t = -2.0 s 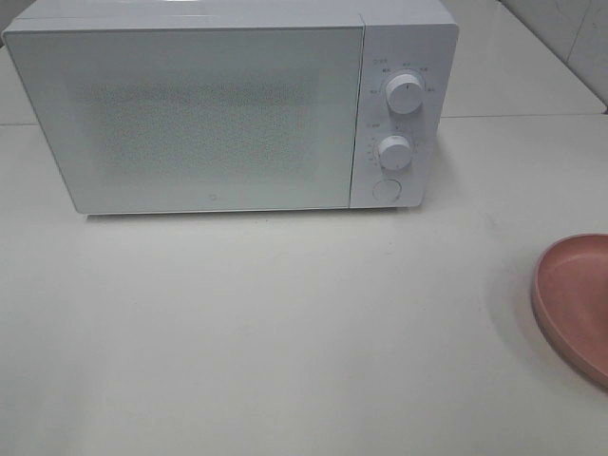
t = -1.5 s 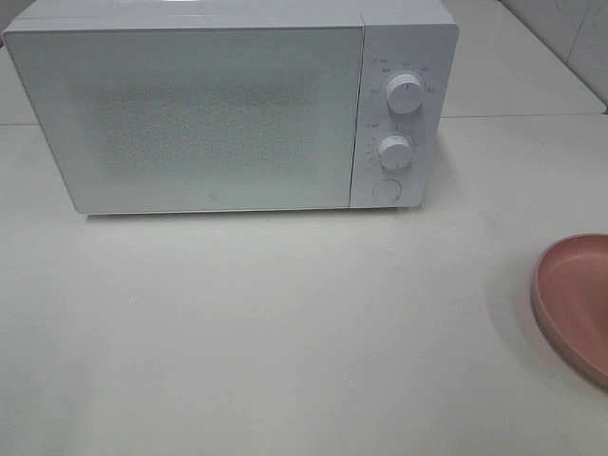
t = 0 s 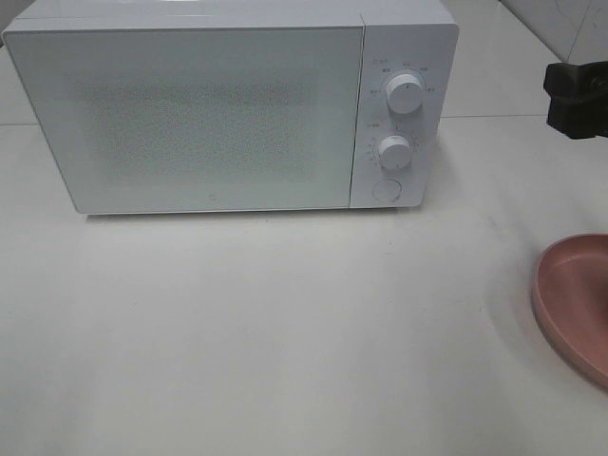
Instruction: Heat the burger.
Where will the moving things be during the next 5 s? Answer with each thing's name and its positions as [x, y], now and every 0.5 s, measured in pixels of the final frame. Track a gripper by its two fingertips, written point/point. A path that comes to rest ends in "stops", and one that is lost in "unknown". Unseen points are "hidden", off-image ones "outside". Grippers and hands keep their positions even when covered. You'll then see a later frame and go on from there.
black robot gripper: outside outside [396, 152]/[413, 156] [397, 157]/[415, 162] [412, 163]/[422, 173] [414, 190]/[416, 203] [405, 207]/[408, 218] [405, 202]/[407, 211] [394, 196]/[396, 205] [386, 189]/[387, 197] [385, 185]/[386, 193]

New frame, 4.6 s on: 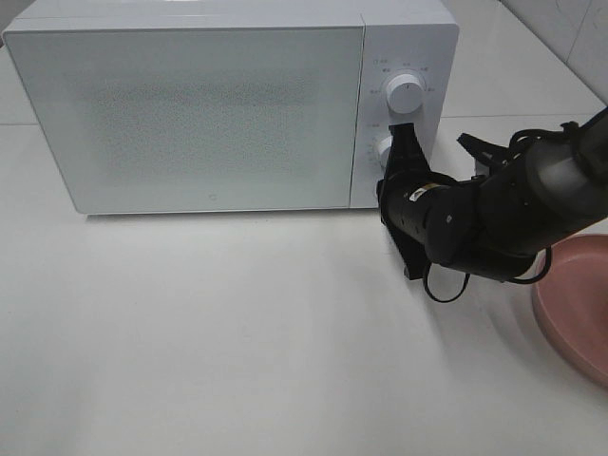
white microwave door: [198, 121] [198, 121] [198, 121] [193, 130] [167, 174] [128, 200] [112, 211] stops
black robot gripper: [385, 187]/[386, 196] [385, 184]/[386, 193] [384, 185]/[385, 193] [383, 187]/[384, 196] [383, 187]/[384, 195] [387, 184]/[389, 194] [391, 192]/[390, 201] [397, 207]/[389, 217] [445, 237]/[426, 251] [521, 263]/[489, 282] [559, 279]/[510, 298]

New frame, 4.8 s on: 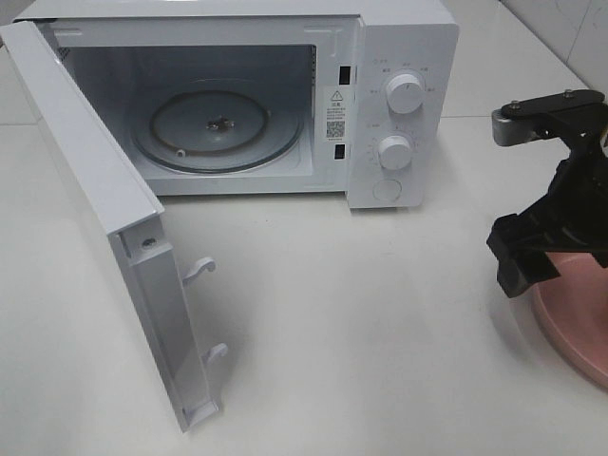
pink plate: [579, 304] [579, 304] [579, 304] [579, 304] [582, 307] [588, 308] [595, 309] hidden hidden hidden [584, 280]
black robot gripper: [555, 274]/[510, 293] [564, 286]/[510, 305] [574, 298]/[510, 317] [583, 311]/[510, 330] [562, 323]/[527, 334] [570, 324]/[548, 333] [585, 321]/[570, 332] [596, 308]/[582, 318] [606, 295]/[594, 305] [604, 299]/[594, 309] [594, 304]/[586, 317]

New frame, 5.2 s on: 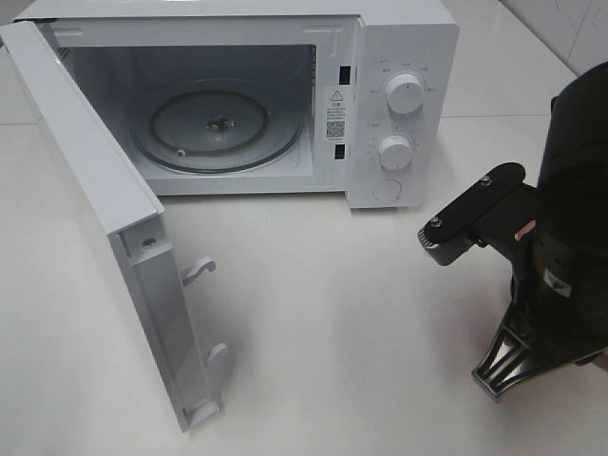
pink plate: [584, 280] [575, 273] [560, 262] [521, 246] [461, 233] [391, 222] [337, 207] [314, 236] [295, 221] [272, 193] [240, 173]
burger: hidden hidden hidden [527, 188] [462, 178] [383, 172] [321, 157] [295, 189] [278, 175] [260, 147] [231, 129]
black robot gripper: [590, 306]/[582, 320] [582, 294]/[575, 309] [567, 277]/[563, 293] [535, 251]/[532, 268] [489, 227]/[487, 245] [437, 206]/[434, 224] [400, 185]/[397, 202] [390, 207]/[387, 226] [375, 191]/[372, 209] [352, 164]/[349, 181] [310, 145]/[307, 161]

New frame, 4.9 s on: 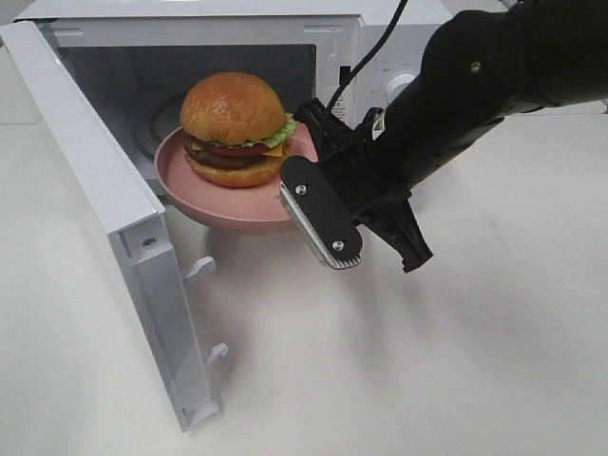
pink plate: [245, 174] [224, 166] [218, 152] [222, 139] [228, 130] [231, 126] stops
burger: [236, 129] [217, 123] [212, 111] [216, 101] [225, 92] [228, 89] stops
black robot gripper: [317, 145]/[314, 162] [288, 139]/[285, 155] [272, 128]/[270, 143] [262, 121]/[260, 136] [255, 117]/[253, 131] [252, 116]/[252, 133] [254, 118]/[254, 144] [258, 118]/[261, 158] [290, 104]/[290, 176] [354, 99]/[337, 195] [439, 117]/[407, 193]

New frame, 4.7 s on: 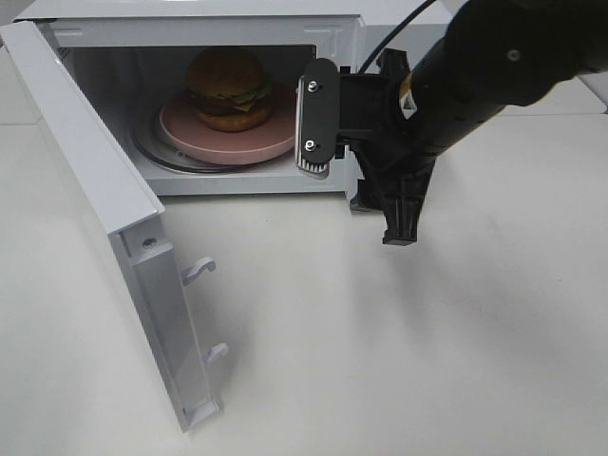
black robot gripper: [386, 100]/[359, 204] [475, 128]/[439, 185] outside outside outside outside outside outside outside outside outside

